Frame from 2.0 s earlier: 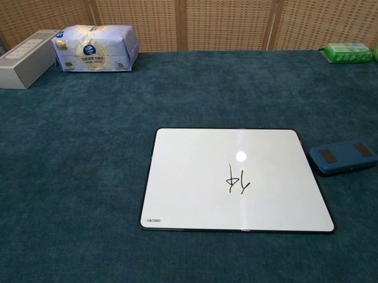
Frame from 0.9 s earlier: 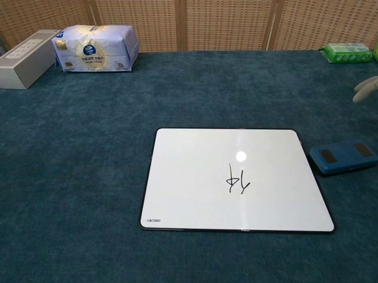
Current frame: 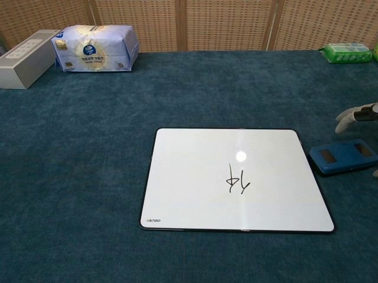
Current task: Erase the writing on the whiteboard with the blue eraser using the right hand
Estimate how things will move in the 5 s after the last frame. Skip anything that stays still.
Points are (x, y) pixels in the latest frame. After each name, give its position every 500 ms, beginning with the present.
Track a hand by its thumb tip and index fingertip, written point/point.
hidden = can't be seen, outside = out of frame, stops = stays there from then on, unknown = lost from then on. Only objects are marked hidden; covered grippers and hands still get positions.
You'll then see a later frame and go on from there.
blue eraser: (344, 157) (344, 157) (341, 155) (335, 141) (320, 139) (274, 164) (231, 179) (216, 182) (216, 182) (220, 180) (226, 177)
right robot hand: (374, 175)/(337, 131) (366, 173)/(337, 141) (357, 168)/(336, 140) (349, 154)/(330, 125) (335, 152)/(316, 122) (289, 177)/(271, 144) (246, 191)/(229, 159) (230, 194)/(214, 163) (230, 194)/(214, 164) (234, 192)/(218, 162) (239, 189)/(225, 159)

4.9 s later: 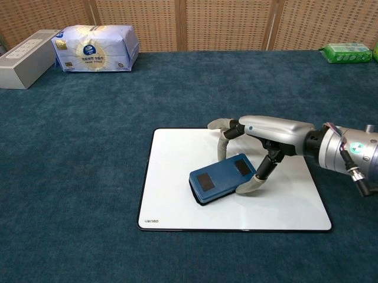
blue eraser: (223, 179) (237, 169) (240, 173) (225, 178) (232, 171) (240, 171) (235, 176) (212, 187) (213, 188) (241, 176) (234, 176)
black-framed whiteboard: (229, 179) (229, 179) (229, 179) (229, 179) (229, 179) (228, 179) (221, 183) (211, 187) (211, 187) (227, 181) (230, 180)
right robot hand: (237, 191)/(222, 161) (249, 181)/(236, 152) (253, 186)/(239, 156) (238, 191)/(224, 160) (244, 183)/(231, 154) (252, 184)/(239, 154) (247, 189)/(234, 159) (225, 199)/(210, 168) (226, 201)/(212, 170) (254, 189)/(240, 159) (247, 189)/(232, 158)

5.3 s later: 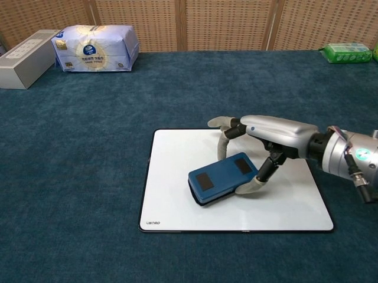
blue eraser: (223, 179) (245, 176) (258, 169) (236, 165) (227, 165) (250, 159) (232, 166) (235, 167) (259, 163) (246, 178) (257, 175)
right robot hand: (236, 191)/(221, 160) (258, 189)/(244, 159) (271, 182)/(257, 152) (249, 178)/(235, 149) (239, 178)/(228, 149) (261, 172)/(249, 142) (244, 178)/(232, 149) (246, 179)/(235, 150) (271, 176)/(258, 147) (259, 191)/(244, 160) (270, 188)/(255, 157)

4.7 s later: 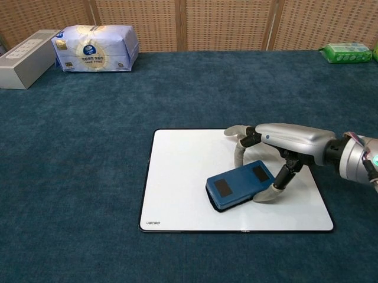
blue eraser: (241, 186) (268, 167) (244, 175) (244, 183) (256, 167) (258, 162) (252, 180) (284, 157) (271, 139) (250, 172) (260, 180)
black-framed whiteboard: (230, 180) (230, 180) (230, 180) (233, 179) (234, 179) (235, 179) (237, 178) (247, 175) (249, 174) (249, 174) (259, 172)
right robot hand: (254, 199)/(239, 168) (280, 181)/(266, 150) (257, 188)/(242, 157) (257, 197)/(243, 166) (269, 181)/(255, 150) (270, 175)/(256, 145) (265, 194)/(251, 163) (296, 171)/(282, 140) (283, 153)/(270, 122) (262, 185)/(249, 154) (273, 194)/(260, 163)

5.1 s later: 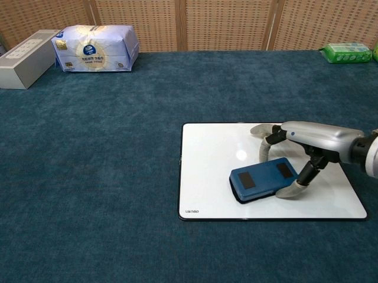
blue eraser: (264, 180) (299, 153) (292, 162) (268, 175) (259, 162) (271, 155) (280, 165) (295, 183) (289, 167) (275, 163) (294, 175)
black-framed whiteboard: (262, 171) (263, 171) (263, 171) (263, 171) (263, 171) (263, 171) (263, 171) (263, 171) (263, 171) (262, 170) (278, 180)
right robot hand: (276, 195)/(263, 163) (311, 168)/(298, 137) (303, 175)/(291, 145) (281, 188)/(267, 157) (271, 175)/(258, 145) (282, 168)/(271, 139) (292, 179)/(280, 149) (307, 198)/(294, 165) (299, 182)/(288, 151) (285, 176)/(275, 147) (305, 190)/(293, 159)

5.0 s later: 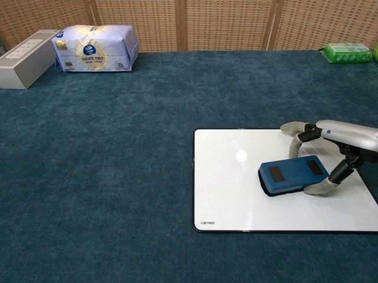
blue eraser: (294, 175) (281, 178) (245, 139) (272, 112) (298, 117) (322, 124) (322, 144) (323, 157) stops
black-framed whiteboard: (278, 180) (268, 182) (263, 183) stops
right robot hand: (305, 190)/(293, 159) (292, 193)/(279, 161) (257, 152)/(245, 122) (282, 128)/(273, 96) (308, 133)/(299, 101) (331, 139)/(322, 108) (331, 160)/(321, 129) (335, 162)/(318, 134) (337, 164)/(321, 138) (340, 167)/(324, 140) (340, 169)/(326, 142)

